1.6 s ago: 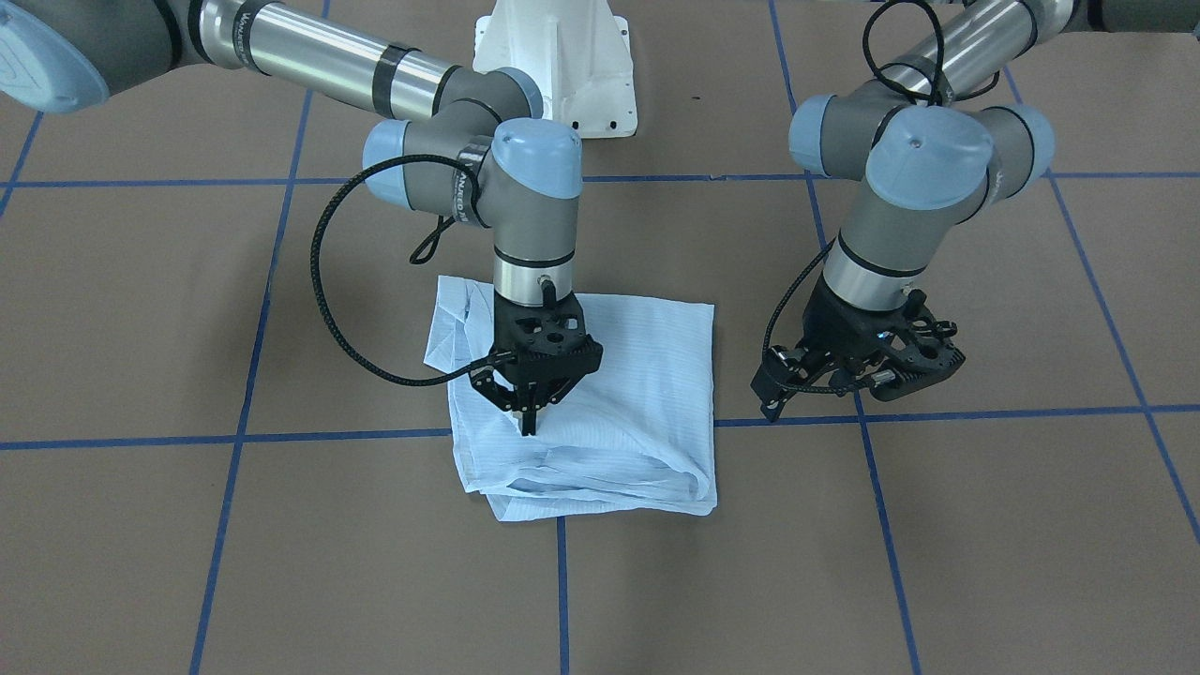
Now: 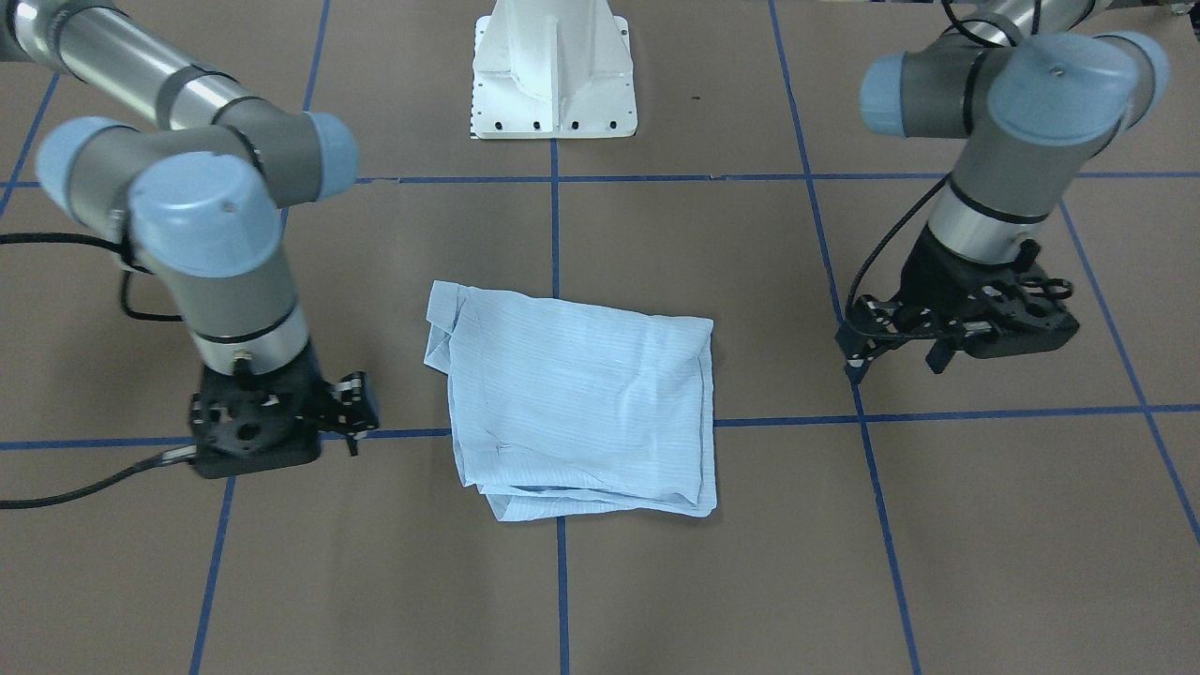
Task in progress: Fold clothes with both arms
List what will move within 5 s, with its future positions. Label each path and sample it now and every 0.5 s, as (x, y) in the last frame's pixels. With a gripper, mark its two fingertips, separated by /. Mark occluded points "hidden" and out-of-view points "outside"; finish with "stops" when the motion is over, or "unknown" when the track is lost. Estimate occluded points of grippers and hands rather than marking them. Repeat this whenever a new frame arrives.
robot's left gripper: (943, 370)/(867, 377) (1168, 347)/(1077, 341) outside outside outside outside outside outside stops
robot's right gripper: (342, 449)/(250, 464) (69, 402)/outside outside outside outside outside outside outside outside outside outside

